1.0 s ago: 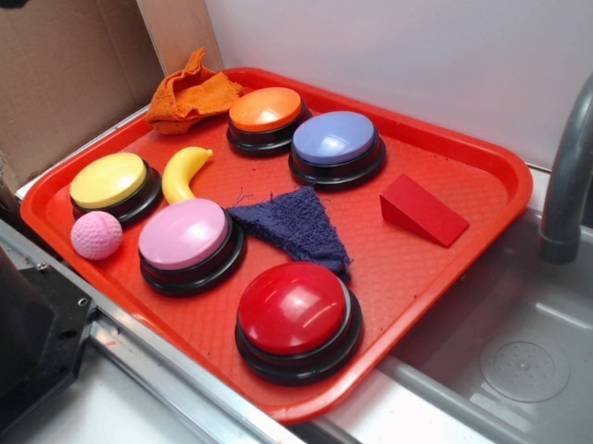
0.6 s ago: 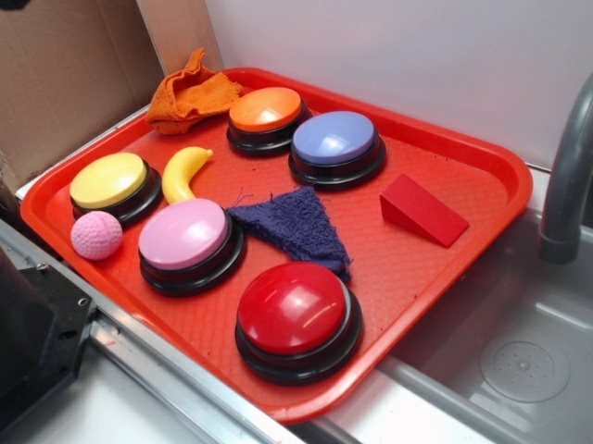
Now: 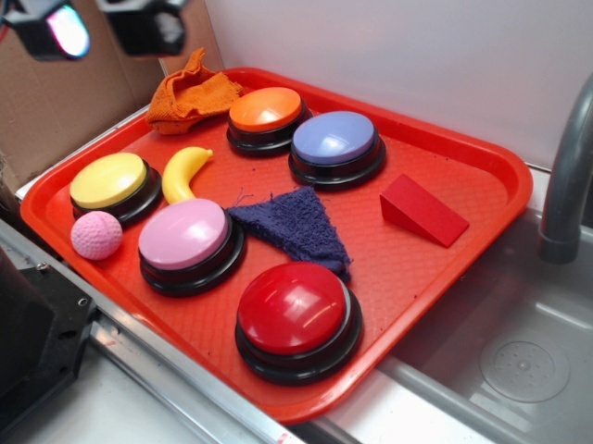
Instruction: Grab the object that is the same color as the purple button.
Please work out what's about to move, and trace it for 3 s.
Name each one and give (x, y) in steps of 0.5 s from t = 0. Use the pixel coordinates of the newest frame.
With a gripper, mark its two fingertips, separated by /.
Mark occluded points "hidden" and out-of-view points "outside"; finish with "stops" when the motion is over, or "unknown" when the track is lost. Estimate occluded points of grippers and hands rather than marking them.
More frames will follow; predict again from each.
dark purple cloth: (296, 228) (296, 228) (296, 228) (298, 228) (299, 211) (283, 164) (273, 136)
robot's right gripper: (86, 57)/(162, 52) (219, 142)/(303, 117) (287, 224)/(365, 202) (296, 266)/(373, 251) (315, 261)/(368, 250) (308, 217)/(340, 213) (264, 96)/(284, 97)

